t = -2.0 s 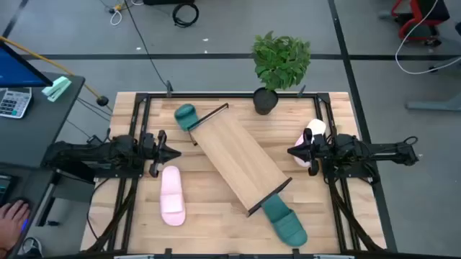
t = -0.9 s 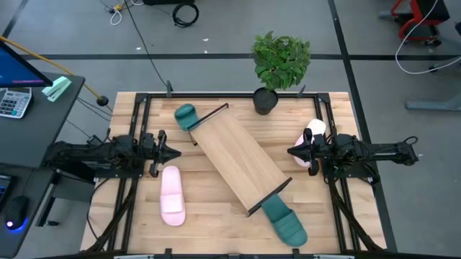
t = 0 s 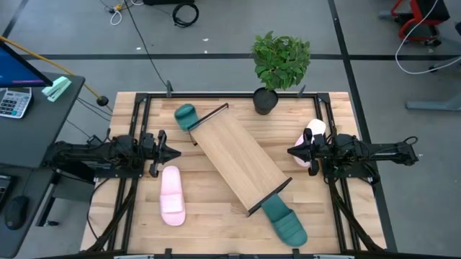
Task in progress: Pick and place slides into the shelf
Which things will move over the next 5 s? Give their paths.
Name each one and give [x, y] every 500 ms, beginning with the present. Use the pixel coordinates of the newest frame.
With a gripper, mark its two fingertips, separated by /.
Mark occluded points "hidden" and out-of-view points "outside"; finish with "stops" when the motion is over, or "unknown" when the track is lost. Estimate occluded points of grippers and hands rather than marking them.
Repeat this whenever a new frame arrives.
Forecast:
robot's left gripper: [181, 154]/[181, 155] [181, 153]/[181, 155] [181, 154]/[181, 155] [181, 154]/[181, 155] [180, 145]/[180, 145] [172, 130]/[172, 131] [170, 106]/[170, 108] [179, 97]/[181, 100] [174, 82]/[177, 86] [174, 80]/[177, 84] [164, 79]/[169, 82]
robot's right gripper: [288, 151]/[287, 150] [288, 151]/[287, 150] [288, 151]/[287, 150] [288, 151]/[287, 150] [288, 145]/[288, 144] [300, 137]/[300, 137] [319, 125]/[319, 125] [323, 130]/[323, 129] [317, 133]/[317, 132] [328, 101]/[328, 99] [320, 97]/[322, 89]

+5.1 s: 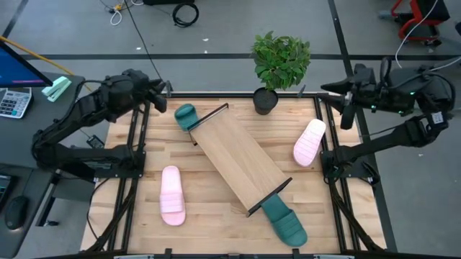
green slide sandal: [197, 129] [197, 129] [197, 129] [197, 129] [197, 129] [197, 129] [196, 127] [191, 118] [186, 111] [186, 87] [195, 91]
robot's left gripper: [163, 81]/[167, 83] [173, 90]/[179, 94] [185, 100]/[189, 103] [182, 101]/[188, 106] [179, 101]/[186, 107] [177, 108]/[184, 113] [178, 105]/[183, 109] [181, 106]/[181, 106] [177, 100]/[177, 100] [178, 74]/[179, 74] [190, 75]/[190, 75]
robot's right gripper: [315, 97]/[318, 88] [304, 98]/[307, 87] [303, 98]/[307, 88] [302, 98]/[306, 89] [297, 100]/[301, 91] stops

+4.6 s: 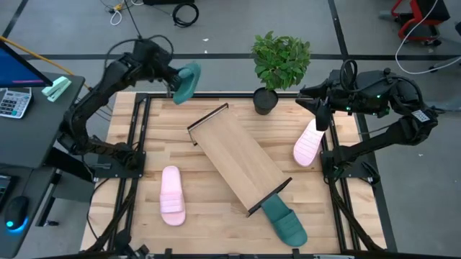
green slide sandal: [186, 83] [198, 94] [210, 104] [220, 111] [228, 115] [232, 119] [232, 122] [231, 122] [229, 121] stops
robot's left gripper: [179, 70]/[180, 71] [194, 79]/[194, 80] [211, 94]/[211, 94] [223, 106]/[223, 107] [233, 101]/[233, 101] [233, 104]/[233, 105] [231, 111]/[231, 112] [230, 108]/[230, 109] [229, 109]/[229, 109] [228, 107]/[228, 108] [225, 108]/[225, 111]

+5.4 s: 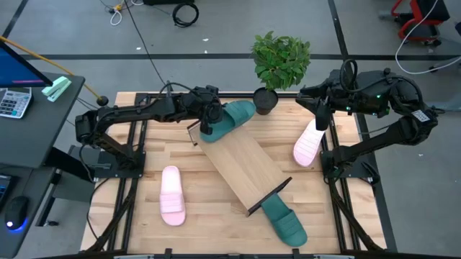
green slide sandal: [283, 219] [283, 219] [283, 219] [283, 219] [283, 219] [283, 219] [283, 219] [283, 219] [283, 219] [288, 220] [297, 223]
robot's left gripper: [225, 106]/[225, 112] [214, 101]/[215, 109] [211, 119]/[213, 126] [205, 132]/[207, 140] stops
robot's right gripper: [296, 100]/[300, 91] [299, 109]/[303, 101] [307, 142]/[308, 134] [302, 185]/[302, 176] [300, 211]/[300, 203] [296, 217]/[295, 208] [295, 226]/[294, 216] [292, 225]/[291, 214] [290, 221]/[288, 211] [291, 225]/[289, 214] [296, 225]/[296, 224]

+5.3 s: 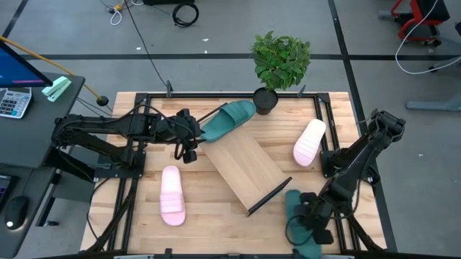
green slide sandal: [302, 225] [317, 216] [311, 191] [286, 156] [259, 132] [245, 125] [242, 123] [242, 126] [241, 129] [239, 135] [236, 142]
robot's left gripper: [206, 133]/[207, 140] [206, 133]/[207, 139] [209, 136]/[210, 144] [218, 133]/[219, 139] [223, 103]/[223, 107] [222, 93]/[222, 97] [231, 95]/[231, 100] [230, 95]/[229, 101] [229, 95]/[228, 100] [230, 98]/[228, 104] [227, 114]/[225, 119]
robot's right gripper: [308, 231]/[308, 231] [329, 227]/[329, 227] [320, 200]/[319, 200] [295, 172]/[295, 172] [269, 145]/[269, 145] [255, 140]/[254, 140] [250, 138]/[250, 138] [251, 139]/[251, 138] [252, 144]/[251, 143] [248, 150]/[247, 149] [247, 153]/[247, 153]

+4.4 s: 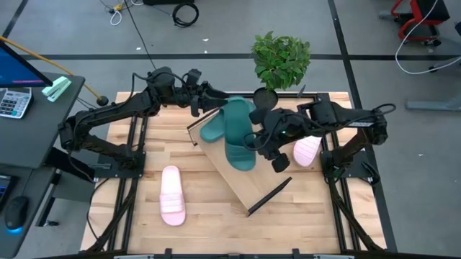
green slide sandal: [239, 134] [236, 140] [236, 150] [235, 155] [234, 160] [233, 162] [233, 161] [238, 151] [237, 125] [239, 117] [247, 126]
robot's left gripper: [230, 96]/[228, 102] [228, 113]/[225, 117] [227, 126]/[224, 129] [225, 128]/[221, 130] [224, 133]/[218, 135] [225, 133]/[220, 135] [225, 132]/[223, 133] [228, 125]/[227, 127] [216, 95]/[217, 96] [202, 106]/[204, 106] [216, 137]/[217, 136]
robot's right gripper: [249, 148]/[249, 148] [247, 152]/[247, 151] [247, 161]/[247, 161] [248, 173]/[248, 173] [247, 173]/[247, 172] [244, 173]/[243, 173] [241, 174]/[241, 174] [245, 163]/[241, 156] [259, 126]/[260, 111] [285, 111]/[288, 99] [300, 107]/[303, 97]

